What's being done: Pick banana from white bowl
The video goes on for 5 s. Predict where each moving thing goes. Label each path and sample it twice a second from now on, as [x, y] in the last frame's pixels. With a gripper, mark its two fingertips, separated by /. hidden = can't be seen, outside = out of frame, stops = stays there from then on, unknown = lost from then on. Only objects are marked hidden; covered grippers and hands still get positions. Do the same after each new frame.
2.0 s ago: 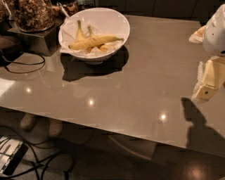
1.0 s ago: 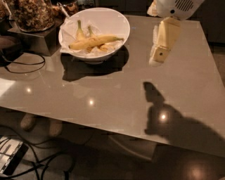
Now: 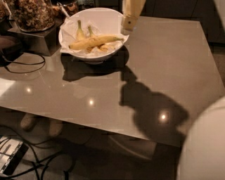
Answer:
robot gripper: [124, 33]/[123, 0] [119, 29]/[118, 0] [110, 25]/[110, 0] [100, 21]/[100, 0] [96, 20]/[96, 0] [90, 22]/[91, 0] [85, 25]/[86, 0] [83, 24]/[83, 4] [85, 27]/[85, 12] [88, 36]/[88, 20] [91, 40]/[91, 25]

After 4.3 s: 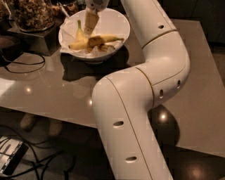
large yellow banana: [95, 41] [95, 41] [95, 41] [95, 41] [95, 41] [94, 41] [93, 42] [92, 41] [93, 32] [95, 25] [92, 25]
robot gripper: [87, 34]/[88, 19] [90, 39]/[90, 23] [92, 43]/[92, 27] [94, 46]/[92, 31] [95, 47]/[93, 33] [94, 46]/[94, 37] [93, 45]/[93, 37] [93, 44]/[93, 36] [94, 35]/[94, 28] [95, 27]/[95, 21] [93, 25]/[92, 20]

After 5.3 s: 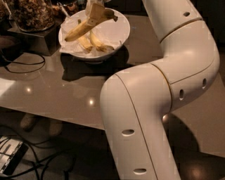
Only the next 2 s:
large yellow banana: [90, 24] [87, 19] [84, 18] [80, 21] [76, 23]
robot gripper: [91, 25]/[90, 19] [88, 19]/[87, 14] [84, 19]/[83, 13] [80, 22]/[79, 15] [76, 24]/[75, 17]

